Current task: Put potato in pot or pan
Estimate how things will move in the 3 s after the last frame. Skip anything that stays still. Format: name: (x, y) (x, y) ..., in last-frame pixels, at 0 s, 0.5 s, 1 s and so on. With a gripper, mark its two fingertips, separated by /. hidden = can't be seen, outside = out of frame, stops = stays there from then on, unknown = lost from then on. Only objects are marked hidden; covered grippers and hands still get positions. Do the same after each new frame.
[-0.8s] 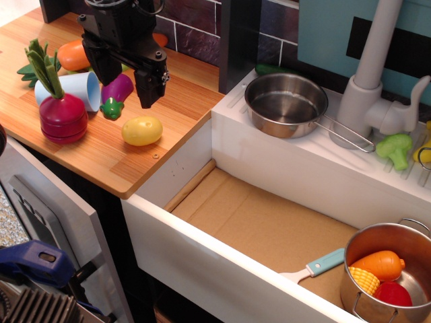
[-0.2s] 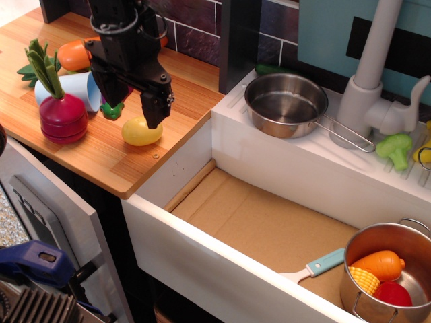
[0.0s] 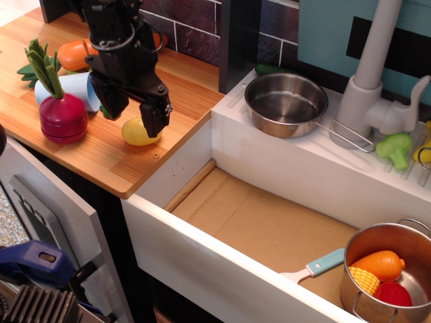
yellow toy potato: (142, 131) (142, 133) (142, 132) (179, 100) (234, 77) (262, 89) (279, 96)
black robot gripper: (114, 118)/(153, 137) (116, 139)/(151, 155) (119, 142)/(148, 154) (160, 110)/(189, 124) (215, 86)/(246, 102) (239, 88)/(275, 106) (254, 89)/(292, 109)

